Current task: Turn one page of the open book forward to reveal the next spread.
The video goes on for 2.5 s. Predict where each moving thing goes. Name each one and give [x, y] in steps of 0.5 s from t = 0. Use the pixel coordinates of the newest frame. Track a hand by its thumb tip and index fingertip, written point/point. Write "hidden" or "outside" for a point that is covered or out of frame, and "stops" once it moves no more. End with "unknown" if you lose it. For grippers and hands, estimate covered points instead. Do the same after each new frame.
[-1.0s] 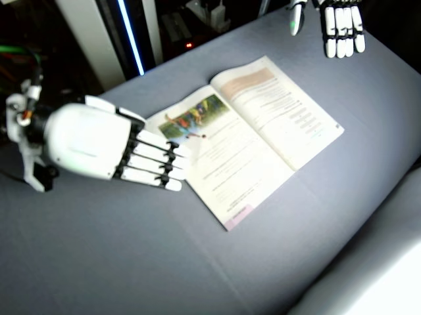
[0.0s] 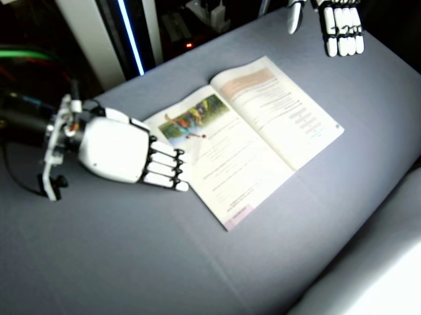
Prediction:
printed book page: [219, 151] [230, 142] [242, 134] [258, 123] [274, 112] [272, 106]
left white robot hand: [150, 129]/[191, 159] [168, 120]/[208, 146] [186, 111]/[226, 133] [214, 89]/[249, 101] [242, 63]/[270, 64] outside
right white robot hand: [291, 33]/[332, 55] [292, 32]/[333, 54] [292, 31]/[334, 53] [297, 25]/[343, 46] [306, 17]/[358, 34] [312, 12]/[370, 26]

